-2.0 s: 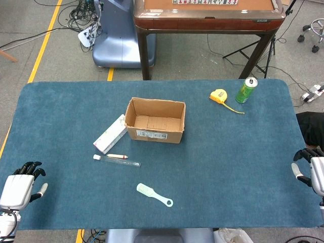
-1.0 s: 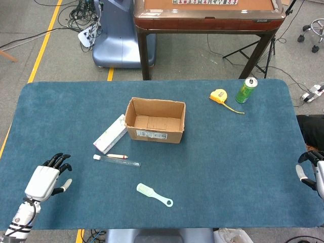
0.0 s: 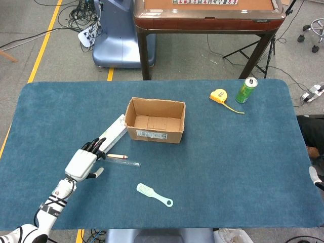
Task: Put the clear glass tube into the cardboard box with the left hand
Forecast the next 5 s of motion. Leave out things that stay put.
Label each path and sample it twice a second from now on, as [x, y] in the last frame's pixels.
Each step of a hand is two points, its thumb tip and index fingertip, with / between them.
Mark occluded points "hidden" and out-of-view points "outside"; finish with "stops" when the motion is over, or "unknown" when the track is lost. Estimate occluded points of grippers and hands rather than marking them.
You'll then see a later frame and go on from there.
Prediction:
left robot hand: [102, 169]/[104, 158] [107, 166]/[109, 154] [110, 165]/[113, 153] [112, 166]/[116, 154] [113, 165]/[118, 154] [114, 164]/[118, 154] [114, 164]/[117, 154] [112, 165]/[115, 156] [111, 164]/[114, 157] [111, 164]/[113, 157] [108, 163]/[110, 155]

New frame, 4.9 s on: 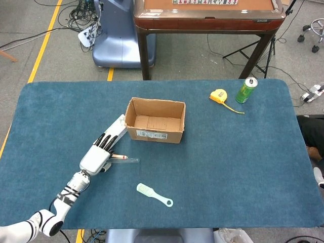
clear glass tube with white cap: [115, 160] [110, 157] [110, 151] [118, 142] [132, 136] [144, 133] [150, 129] [152, 126] [154, 125] hidden hidden
left robot hand: [110, 164]/[112, 156] [103, 160]/[105, 152] [102, 153]/[104, 144] [111, 145]/[114, 134] [123, 138]/[126, 127] [135, 135]/[140, 124] [141, 131]/[146, 121] [143, 128]/[148, 118] [145, 127]/[151, 116] [143, 129]/[152, 111] [132, 134]/[140, 115]

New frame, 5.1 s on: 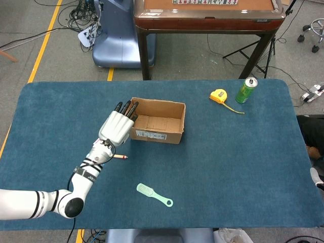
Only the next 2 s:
left robot hand: [129, 135]/[137, 116] [97, 148]/[102, 129] [70, 160]/[73, 141] [53, 176]/[53, 157] [47, 180]/[46, 161]
right robot hand: [312, 168]/[314, 164] [311, 167]/[313, 164] [304, 166]/[306, 162] [300, 166]/[302, 162] [297, 164]/[299, 160]

